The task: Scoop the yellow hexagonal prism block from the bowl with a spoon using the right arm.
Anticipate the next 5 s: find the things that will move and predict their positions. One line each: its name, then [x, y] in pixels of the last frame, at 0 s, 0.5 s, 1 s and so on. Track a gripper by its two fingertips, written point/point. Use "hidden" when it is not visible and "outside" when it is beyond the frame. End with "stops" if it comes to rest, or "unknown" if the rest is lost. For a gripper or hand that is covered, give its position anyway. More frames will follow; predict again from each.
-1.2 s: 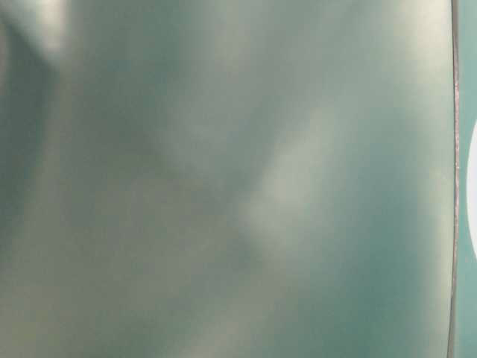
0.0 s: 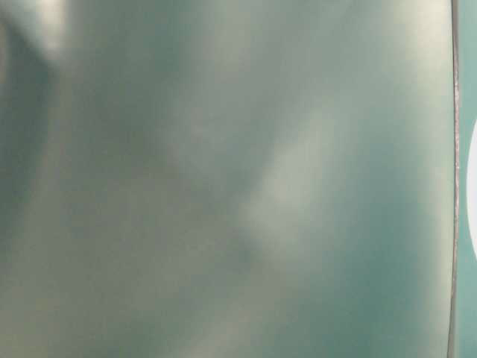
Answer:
red spoon: hidden hidden hidden hidden hidden hidden [463, 51] [470, 70] [476, 89] [476, 118] [467, 150]
robot's right gripper: outside outside outside outside outside outside [417, 38]/[415, 46] [458, 77]/[454, 80] outside/[475, 96] outside [472, 154]/[464, 148]

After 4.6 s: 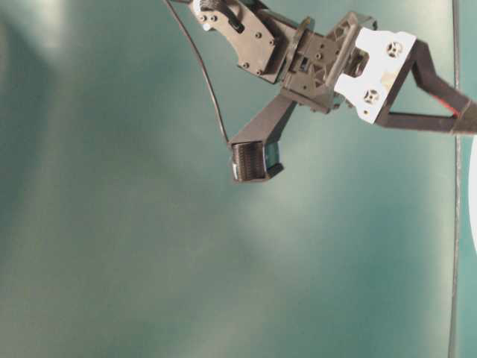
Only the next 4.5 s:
red spoon: [476, 125] [464, 156] [455, 166] [459, 114] [476, 102] hidden hidden [474, 183] [388, 206] [294, 186]
yellow hexagonal block: hidden hidden hidden hidden hidden hidden hidden hidden [371, 266] [295, 221]
robot's right gripper: outside/[472, 136] [469, 157]/[461, 150] [398, 152]/[401, 144] [425, 101]/[427, 98] outside/[476, 103] outside [475, 173]/[467, 163] [458, 188]/[453, 178] [355, 190]/[360, 181] [229, 133]/[243, 130]

